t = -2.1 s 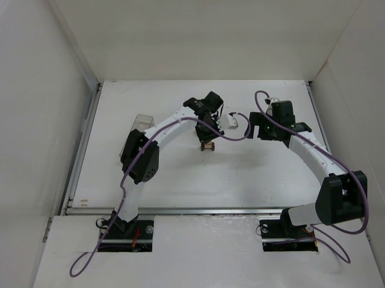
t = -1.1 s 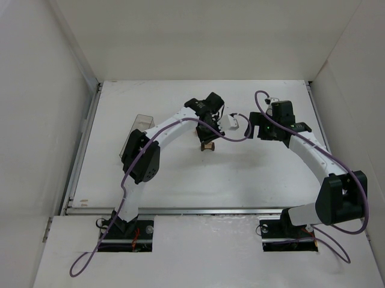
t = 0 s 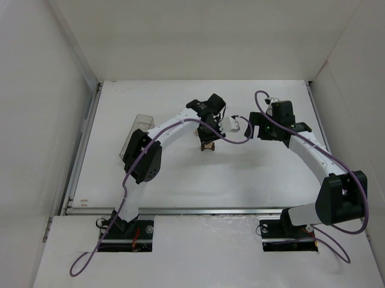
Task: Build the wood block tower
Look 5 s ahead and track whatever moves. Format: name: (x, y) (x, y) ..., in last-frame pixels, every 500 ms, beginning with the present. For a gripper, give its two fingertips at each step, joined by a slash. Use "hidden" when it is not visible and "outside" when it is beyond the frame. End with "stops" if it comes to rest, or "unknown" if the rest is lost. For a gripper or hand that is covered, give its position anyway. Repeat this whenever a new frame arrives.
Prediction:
robot's left gripper: (207, 138)/(208, 144) (206, 138)/(207, 143) (207, 138)/(208, 144) (206, 138)/(207, 143) (205, 136)/(207, 145) (208, 135)/(210, 146) (199, 98)/(205, 107) (191, 116)/(198, 123) (195, 125)/(202, 133) (196, 130)/(199, 133) (198, 125)/(202, 129)
robot's right gripper: (245, 134)/(264, 135) (245, 134)/(264, 135) (245, 134)/(264, 135) (245, 134)/(264, 135) (245, 134)/(264, 135) (245, 134)/(264, 135) (243, 129)/(261, 131) stops

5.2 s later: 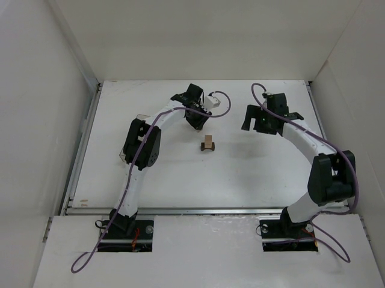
small light wood cube: (199, 128) (202, 123) (208, 127) (208, 133) (208, 135) stops
robot's left gripper: (198, 125)/(201, 129) (199, 116)/(201, 120) (210, 124)/(211, 130) (209, 130)/(210, 136) (210, 133)/(211, 139) (210, 134)/(211, 139) (210, 134)/(211, 139) (209, 131)/(211, 142) (207, 120)/(211, 140) (132, 80)/(156, 84) (115, 92)/(137, 90)
robot's right gripper: (243, 128)/(261, 131) (246, 126)/(264, 128) (247, 133)/(266, 135) (248, 134)/(267, 136) (248, 134)/(267, 137) (248, 134)/(267, 137) (248, 134)/(267, 137) (248, 134)/(267, 137) (249, 134)/(269, 136) (266, 121)/(286, 129) (271, 121)/(291, 130)

